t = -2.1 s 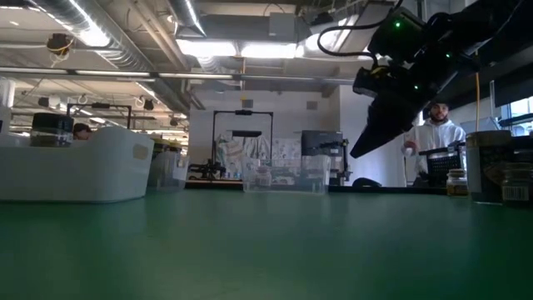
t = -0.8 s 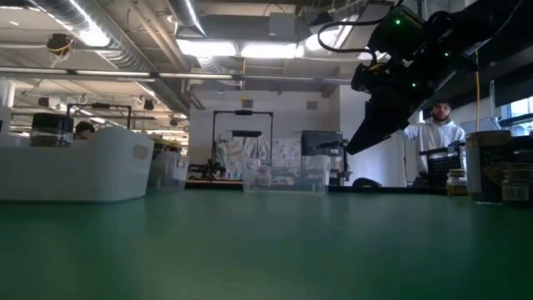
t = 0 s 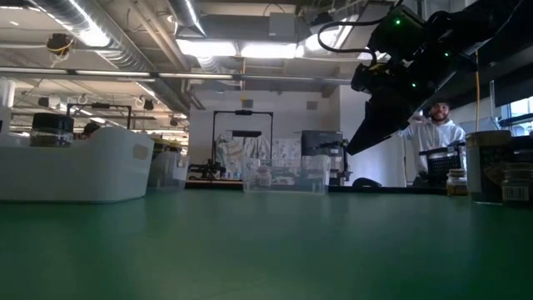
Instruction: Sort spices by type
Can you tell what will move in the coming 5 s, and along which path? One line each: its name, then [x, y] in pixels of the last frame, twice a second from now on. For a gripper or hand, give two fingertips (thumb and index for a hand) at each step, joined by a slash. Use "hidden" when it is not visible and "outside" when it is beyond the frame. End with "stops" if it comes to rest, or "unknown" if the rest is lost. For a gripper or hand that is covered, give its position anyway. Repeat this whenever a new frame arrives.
large spice jar with gold lid: [490, 167] [490, 167] [490, 167] [490, 167] [490, 167] [490, 167] [480, 166] [455, 164] [410, 156] [359, 147] [331, 155]
hand on the left: [418, 112]/[422, 112] [421, 110]/[426, 109] [408, 106]/[409, 107] [394, 102]/[392, 105] [384, 99]/[380, 104] [383, 99]/[379, 104] [383, 101]/[379, 106] [383, 104]/[379, 109] [387, 106]/[384, 110] [391, 107]/[391, 112] [403, 102]/[401, 106]
robot's left gripper: outside [118, 38]/[121, 28] [181, 82]/[176, 68] [212, 99]/[211, 80] [218, 103]/[217, 82] [220, 103]/[220, 86] [220, 103]/[221, 86] [220, 103]/[221, 86] [220, 103]/[221, 86] [216, 106]/[220, 92] [217, 105]/[224, 88]
robot's right gripper: [348, 152]/[351, 154] [369, 135]/[368, 135] [416, 112]/[415, 114] [453, 107]/[450, 109] [493, 108]/[486, 113] [492, 136]/[487, 134] [487, 149]/[485, 144] [463, 145]/[461, 145] [419, 132]/[414, 138] [369, 120]/[356, 128] [341, 131]/[327, 136]

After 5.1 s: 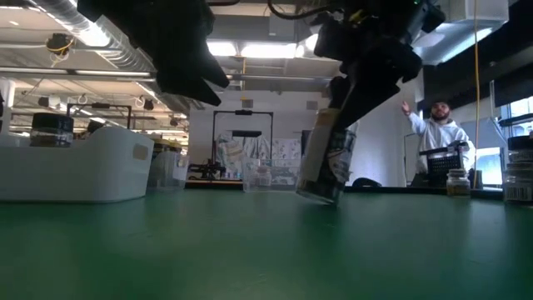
large spice jar with gold lid: [327, 157] [315, 159] [312, 160] [312, 160] [312, 160] [296, 133] [256, 64] [143, 29] [64, 13] hidden hidden
hand on the left: [406, 102]/[403, 105] [422, 133]/[427, 136] outside outside outside outside outside outside outside [400, 183]/[398, 186] [394, 183]/[391, 186]
robot's left gripper: [219, 103]/[226, 86] [235, 99]/[243, 79] [295, 88]/[306, 70] [317, 120]/[332, 108] [316, 135]/[330, 127] [320, 132]/[332, 125] [279, 52]/[286, 26] [185, 0]/outside outside outside outside
robot's right gripper: [339, 130]/[325, 135] [365, 112]/[346, 122] [392, 152]/[377, 152] [402, 185]/[391, 179] [394, 182]/[386, 178] [388, 179]/[382, 175] [384, 175]/[377, 171] [377, 169]/[371, 167] [373, 165]/[369, 165] stops

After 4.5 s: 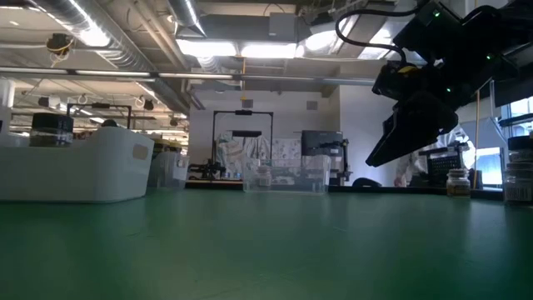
hand on the left: [400, 182]/[397, 186] [394, 183]/[391, 186] stops
robot's left gripper: outside outside outside outside outside outside outside [46, 8]/outside [163, 18]/outside [224, 73]/[230, 46] [235, 114]/[243, 101]
robot's right gripper: [373, 165]/[369, 165] [372, 165]/[369, 165] [368, 161]/[366, 162] [367, 160]/[365, 161] [366, 159]/[364, 160] [366, 159]/[364, 160] [366, 159]/[364, 160] [366, 158]/[363, 159] [368, 138]/[362, 145] [439, 98]/[427, 112] [514, 154]/[494, 152]

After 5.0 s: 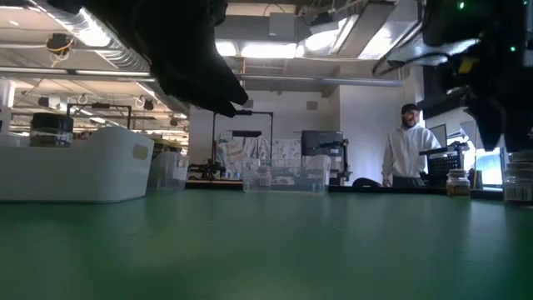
small glass spice jar with barcode: [517, 184] [516, 184] [494, 174] [392, 126] [337, 126] [316, 151] [315, 172] [316, 177] stops
hand on the left: [390, 182]/[387, 187] [387, 182]/[385, 187] [386, 182]/[383, 187] [387, 180]/[385, 185] [410, 150]/[413, 153] [425, 141]/[431, 143] outside outside outside outside outside
robot's left gripper: [235, 113]/[243, 100] [235, 114]/[243, 100] [235, 113]/[243, 101] [228, 95]/[230, 85] [208, 63]/[207, 48] [207, 66]/[206, 53] [207, 68]/[209, 54] [207, 68]/[209, 55] [207, 68]/[209, 55] [209, 76]/[210, 65] [211, 81]/[209, 76]
robot's right gripper: [511, 152]/[492, 151] outside/[514, 173] [526, 179]/[511, 174] [397, 118]/[393, 118] [336, 113]/[339, 112] [317, 149]/[321, 146] [320, 169]/[323, 166] [320, 176]/[325, 172] [323, 144]/[328, 140] [370, 108]/[369, 108] [449, 109]/[453, 108]

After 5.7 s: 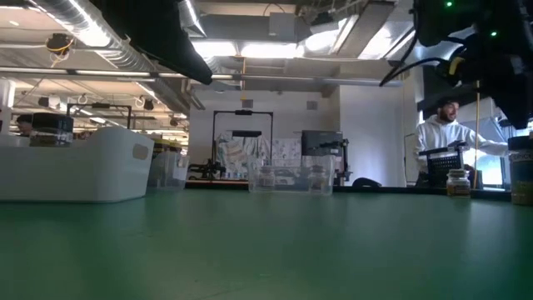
dark spice tin with yellow lid: hidden hidden [522, 159] [527, 162] hidden hidden hidden hidden [531, 167] [525, 160] [477, 152]
hand on the right: outside outside outside [486, 134]/[491, 132] outside [471, 163]/[476, 163] [504, 135]/[510, 133] [501, 136]/[505, 135] [501, 136]/[505, 135] [502, 135]/[506, 134] [504, 131]/[509, 131]
robot's right gripper: [523, 128]/outside outside [493, 133]/[514, 131] [509, 134]/[529, 129] [508, 128]/[529, 122] [523, 128]/outside outside outside outside outside [464, 134]/[469, 138]

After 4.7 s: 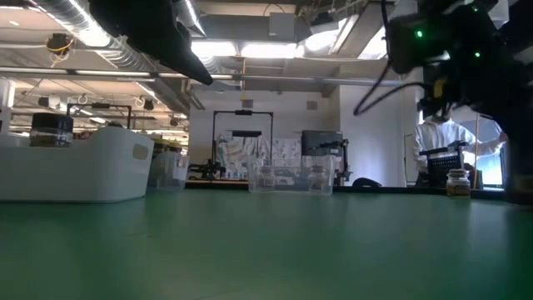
dark spice tin with yellow lid: [521, 156] [447, 150] [387, 149] [386, 164] [381, 161] [375, 162] stops
hand on the right: [502, 135]/[506, 134] [505, 128]/[510, 129] [510, 120]/[517, 122] [521, 114]/[531, 116] [516, 120]/[523, 123] [474, 118]/[474, 117] [477, 118]/[479, 117] [489, 128]/[495, 128] [463, 137]/[467, 137] outside [503, 151]/[507, 152]
robot's left gripper: [211, 82]/[204, 76] [210, 82]/[203, 76] [208, 85]/[201, 79] [208, 85]/[201, 79] [207, 85]/[202, 79] [207, 86]/[200, 79] [207, 86]/[200, 79] [207, 86]/[200, 79] [250, 84]/[260, 72] [322, 90]/[346, 71] [353, 111]/[387, 95]
robot's right gripper: [531, 152]/[531, 151] [425, 122]/[429, 127] [389, 145]/[391, 144] [386, 157]/[386, 155] [382, 151]/[382, 148] [377, 157]/[377, 155] [376, 157]/[377, 157] [375, 157]/[377, 155] [397, 102]/[398, 98] [425, 116]/[432, 112] [415, 121]/[427, 112]

